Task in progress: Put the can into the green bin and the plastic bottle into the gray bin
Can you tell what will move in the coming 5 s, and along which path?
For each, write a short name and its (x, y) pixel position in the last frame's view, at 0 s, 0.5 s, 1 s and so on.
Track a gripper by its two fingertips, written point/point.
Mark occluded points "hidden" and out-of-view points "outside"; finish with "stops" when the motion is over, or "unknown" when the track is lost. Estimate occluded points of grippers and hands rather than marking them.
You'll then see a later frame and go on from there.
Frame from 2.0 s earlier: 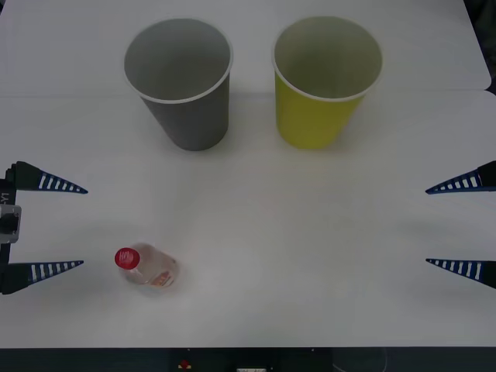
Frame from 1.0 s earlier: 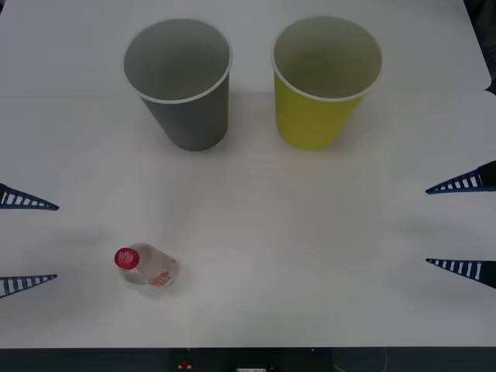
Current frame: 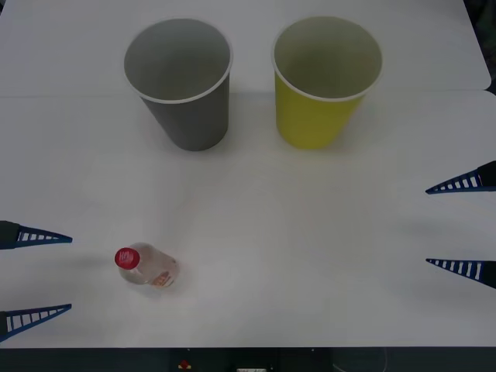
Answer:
clear plastic bottle with red cap: (149, 267) (149, 267) (149, 267) (149, 267) (148, 268) (148, 268) (148, 267) (147, 263) (149, 233) (151, 197) (150, 155)
left gripper: (72, 239)/(71, 305) (85, 246)/(91, 307) (105, 250)/(116, 307) (125, 251)/(138, 302) (143, 250)/(155, 294) (162, 250)/(172, 286) (161, 262)/(170, 282) (161, 264)/(170, 280) (164, 237)/(173, 252) (167, 204)/(176, 217) (167, 165)/(176, 178)

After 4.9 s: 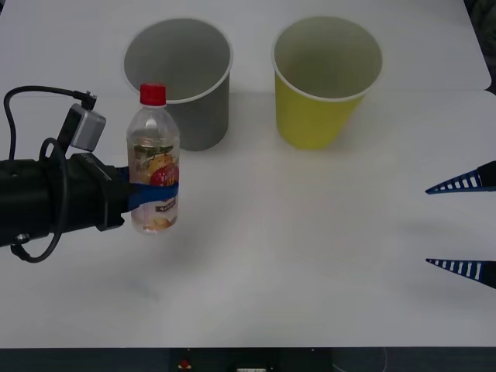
clear plastic bottle with red cap: (153, 165) (124, 92) (119, 27) (146, 10) (160, 13) (169, 44) (182, 102) stops
left gripper: (171, 174)/(179, 187) (144, 106)/(153, 122) (138, 46)/(147, 58) (160, 21)/(168, 30) (170, 23)/(180, 31) (164, 21)/(184, 39) (144, 30)/(184, 63) (139, 88)/(173, 133) (127, 141)/(151, 198) (113, 173)/(128, 239) (106, 186)/(116, 254)

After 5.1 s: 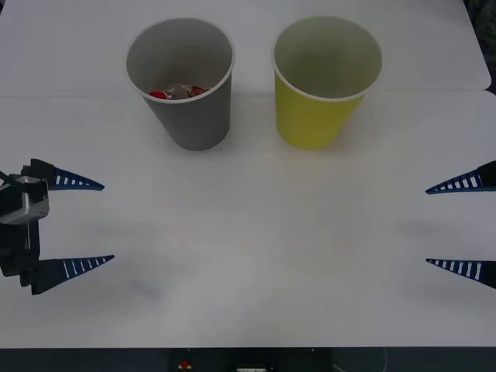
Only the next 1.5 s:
left gripper: (105, 188)/(115, 257) (102, 198)/(105, 265) (107, 202)/(105, 270) (109, 205)/(104, 274)

